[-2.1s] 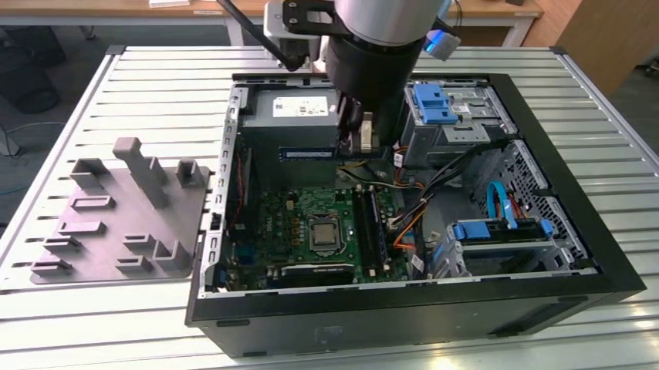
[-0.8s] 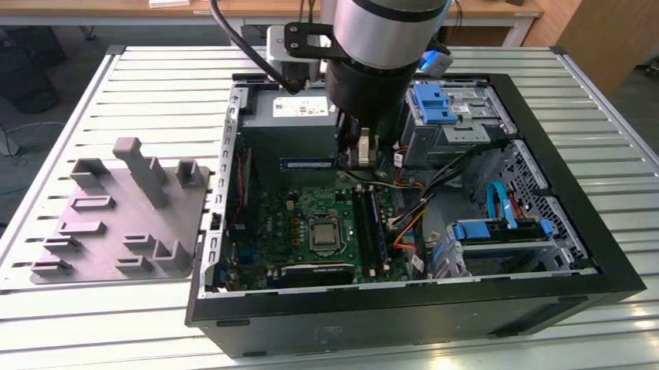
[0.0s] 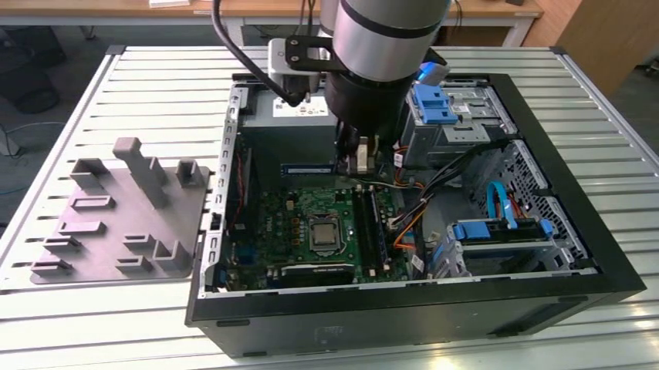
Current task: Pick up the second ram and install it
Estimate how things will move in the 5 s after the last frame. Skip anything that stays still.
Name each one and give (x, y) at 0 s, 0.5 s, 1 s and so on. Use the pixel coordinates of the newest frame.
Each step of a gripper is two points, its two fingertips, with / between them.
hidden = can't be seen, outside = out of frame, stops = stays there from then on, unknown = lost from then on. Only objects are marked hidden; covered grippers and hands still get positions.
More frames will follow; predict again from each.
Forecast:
blue RAM stick: (336, 170) (336, 173) (335, 175) (335, 178) (335, 180) (335, 182) (335, 184) (335, 187) (335, 190) stops
gripper: (341, 173)/(342, 175) (341, 176)/(341, 178) (341, 178)/(341, 181) (341, 180)/(341, 183) (340, 182)/(341, 185) (340, 185)/(341, 187) (340, 187)/(340, 189) (340, 188)/(340, 191) (340, 191)/(340, 193) stops

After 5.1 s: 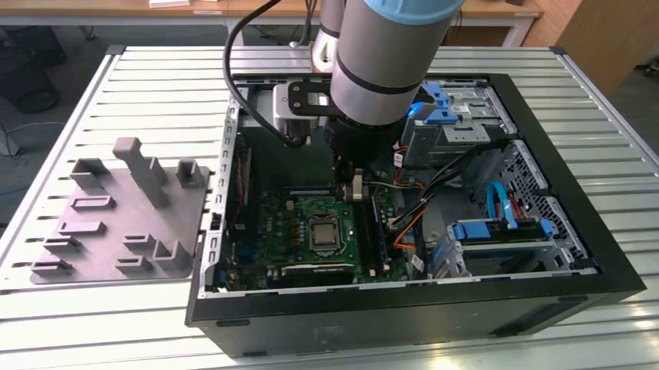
blue RAM stick: (335, 192) (339, 192) (342, 192) (346, 192) (347, 192) (347, 193) (349, 199) (351, 212) stops
gripper: (340, 194)/(340, 196) (342, 194)/(342, 196) (351, 193)/(352, 196) (353, 193)/(353, 196) (353, 193)/(353, 196) (353, 193)/(353, 196) (354, 200)/(354, 203) (355, 213)/(356, 215) stops

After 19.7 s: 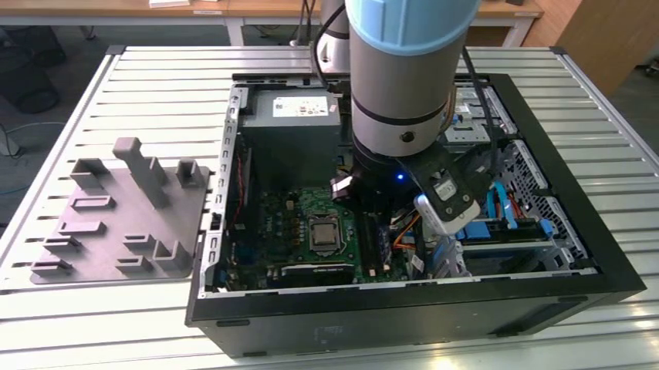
blue RAM stick: (378, 214) (371, 214) (366, 214) (365, 214) (364, 214) (364, 216) (364, 218) stops
gripper: (385, 223)/(382, 223) (378, 223)/(376, 224) (369, 224)/(366, 224) (368, 224)/(365, 224) (367, 224)/(365, 224) (367, 225)/(364, 226) stops

